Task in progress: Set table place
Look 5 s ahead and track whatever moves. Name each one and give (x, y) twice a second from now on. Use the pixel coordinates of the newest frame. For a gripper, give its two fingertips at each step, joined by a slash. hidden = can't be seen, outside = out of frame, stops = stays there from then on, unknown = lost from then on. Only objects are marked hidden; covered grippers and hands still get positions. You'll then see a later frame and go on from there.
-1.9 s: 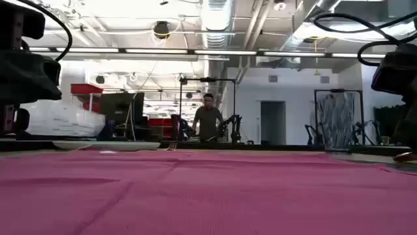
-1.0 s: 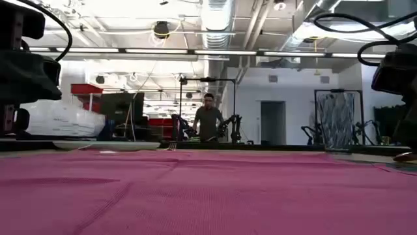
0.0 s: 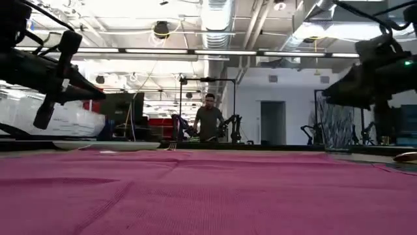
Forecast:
left gripper: (105, 94)/(105, 98) (107, 90)/(106, 94) (108, 86)/(108, 89) (110, 84)/(109, 88) (112, 85)/(111, 88) (113, 85)/(112, 89) (113, 88)/(112, 92) (111, 98)/(110, 101) (121, 62)/(119, 65) (128, 30)/(126, 32) (121, 57)/(118, 59)
right gripper: (322, 93)/(326, 101) (320, 94)/(324, 102) (318, 95)/(323, 103) (317, 95)/(323, 104) (317, 96)/(323, 104) (317, 96)/(323, 105) (316, 99)/(323, 107) (316, 100)/(323, 108) (314, 95)/(320, 104) (313, 77)/(315, 90) outside

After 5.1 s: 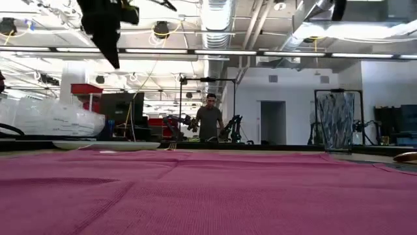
metal fork: (168, 148) (168, 148) (168, 148) (168, 148) (168, 148) (170, 147) (175, 147) (175, 142) (173, 136) (171, 130) (136, 113)
left gripper: (119, 67)/(116, 69) (95, 106)/(93, 106) (159, 117)/(155, 117) (170, 129)/(164, 129) (180, 133)/(173, 135) (185, 140)/(174, 143) (191, 138)/(179, 142) (190, 135)/(180, 138) (187, 132)/(180, 134) (184, 130)/(180, 130) (147, 115)/(145, 115)
right gripper: outside outside (271, 7)/(276, 14) (272, 8)/(277, 16) (276, 10)/(281, 19) (285, 8)/(289, 16) (291, 12)/(295, 20) (293, 16)/(297, 23) (293, 19)/(298, 25) (294, 22)/(300, 28) (295, 23)/(300, 28)

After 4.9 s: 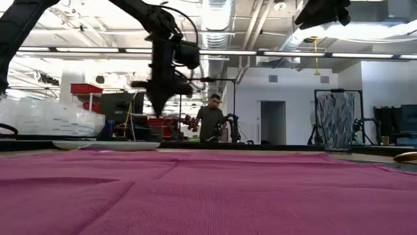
metal fork: (150, 116) (79, 101) (31, 127) (92, 133) (153, 139) (203, 145) (210, 146) (214, 148) stops
left gripper: (160, 117)/(157, 117) (98, 108)/(94, 108) (40, 134)/(35, 134) (100, 137)/(94, 138) (159, 141)/(154, 141) (208, 143)/(204, 144) (217, 142)/(211, 144) (209, 140)/(198, 141) (160, 125)/(153, 126) (99, 133)/(94, 134) (81, 139)/(75, 141)
right gripper: (295, 23)/(300, 28) (295, 23)/(300, 29) (295, 23)/(300, 29) (295, 23)/(301, 29) (296, 23)/(301, 29) (296, 23)/(301, 29) (296, 23)/(301, 29) (295, 29)/(300, 36) (286, 61)/(290, 68) (281, 115)/(289, 121) (289, 128)/(297, 132)

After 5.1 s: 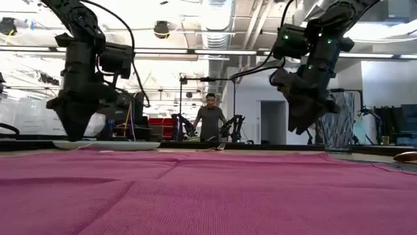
pink cloth napkin: (206, 191) (206, 191) (206, 191) (206, 191) (206, 191) (206, 191) (206, 191) (207, 190) (213, 188) (217, 187) (216, 187)
left gripper: (78, 140)/(72, 142) (71, 148)/(65, 148) (73, 149)/(68, 149) (80, 149)/(74, 149) (83, 149)/(78, 150) (82, 149)/(77, 150) (81, 149)/(77, 150) (81, 149)/(77, 150) (94, 143)/(85, 146) (111, 138)/(99, 140) (129, 145)/(121, 146)
right gripper: (290, 131)/(298, 134) (296, 142)/(306, 143) (294, 142)/(305, 145) (292, 142)/(302, 145) (294, 148)/(302, 151) (297, 150)/(304, 152) (297, 151)/(303, 152) (291, 148)/(295, 148) (295, 134)/(299, 135) (306, 125)/(309, 126) (309, 125)/(312, 126)

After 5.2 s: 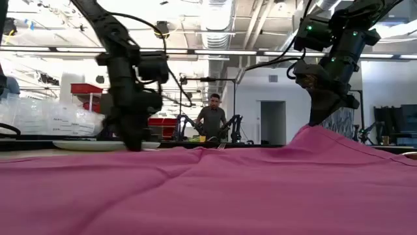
pink cloth napkin: (215, 188) (214, 188) (214, 187) (214, 187) (211, 188) (211, 188) (211, 188) (211, 188) (207, 186) (201, 182) (194, 179)
left gripper: (139, 151)/(133, 151) (130, 141)/(123, 141) (91, 143)/(84, 143) (30, 154)/(22, 153) (25, 157)/(16, 157) (32, 153)/(25, 154) (15, 144)/(11, 146) (1, 137)/(0, 140) outside outside (80, 149)/(78, 149)
right gripper: (309, 125)/(313, 126) (309, 125)/(313, 126) (308, 125)/(312, 125) (304, 123)/(308, 123) (309, 122)/(313, 123) (315, 121)/(319, 122) (308, 120)/(313, 120) (304, 119)/(308, 119) (317, 112)/(321, 113) (339, 102)/(344, 102) (360, 91)/(366, 91)

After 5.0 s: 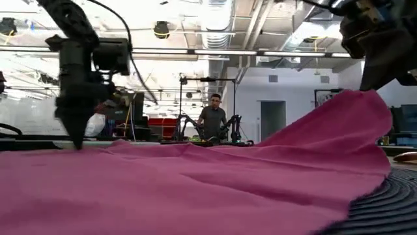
pink cloth napkin: (194, 179) (186, 182) (179, 185) (165, 182) (151, 179) (139, 177) (139, 177) (156, 178) (190, 184) (205, 191) (205, 191)
dark round woven placemat: (218, 196) (218, 196) (218, 196) (193, 197) (167, 198) (147, 198) (147, 198) (160, 199) (191, 203) (205, 205) (205, 205)
left gripper: (80, 149)/(78, 149) (118, 117)/(115, 118) (156, 86)/(152, 88) outside outside outside (43, 76)/(37, 78) (42, 77)/(37, 78) (51, 77)/(46, 79) (84, 86)/(78, 87) (111, 99)/(107, 100)
right gripper: (360, 91)/(366, 91) (327, 93)/(332, 95) (294, 95)/(298, 99) (284, 100)/(288, 103) (273, 105)/(278, 108) (255, 114)/(259, 117) (202, 138)/(208, 142) (229, 150)/(234, 151) (280, 151)/(286, 152) (308, 139)/(314, 140) (298, 119)/(303, 121)

